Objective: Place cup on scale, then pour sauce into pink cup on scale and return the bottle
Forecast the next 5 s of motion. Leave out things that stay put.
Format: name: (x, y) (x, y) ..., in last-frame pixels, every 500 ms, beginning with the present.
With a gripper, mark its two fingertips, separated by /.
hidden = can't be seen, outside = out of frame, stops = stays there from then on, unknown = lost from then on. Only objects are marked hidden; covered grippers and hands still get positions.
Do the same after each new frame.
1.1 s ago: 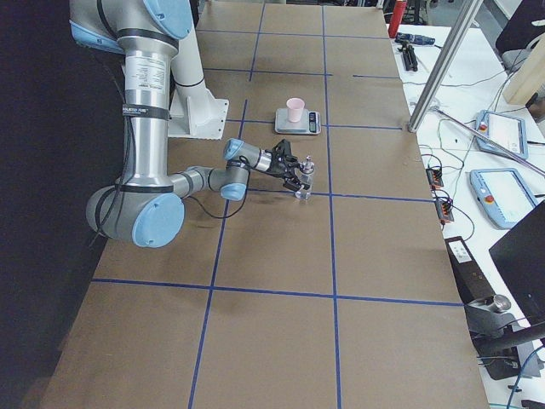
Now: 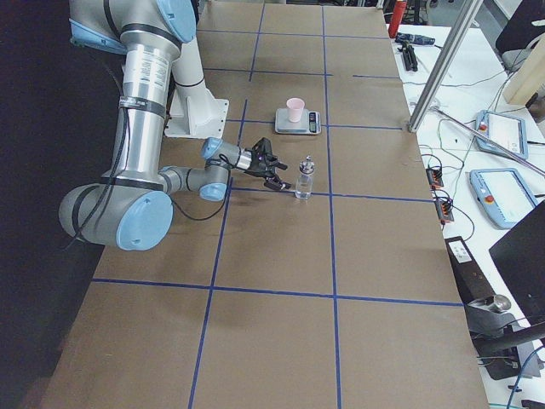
robot's right gripper: (287, 169)/(290, 187) (280, 169)/(283, 186) (277, 164)/(280, 182) (284, 164)/(288, 184) (298, 176)/(305, 198) (314, 203)/(325, 229) (312, 230)/(323, 259) (305, 252)/(311, 281) (297, 245)/(302, 274) (286, 261)/(288, 291) (287, 266)/(288, 297)

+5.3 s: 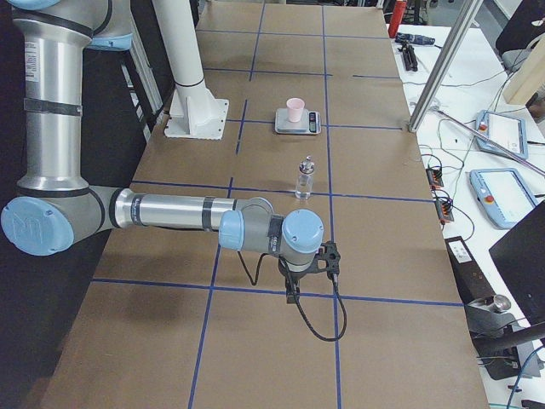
robot's right gripper: (289, 264)/(290, 295) (294, 260)/(295, 291) (302, 259)/(303, 290) (301, 264)/(302, 295) (302, 264)/(302, 295) (302, 264)/(301, 295) stops

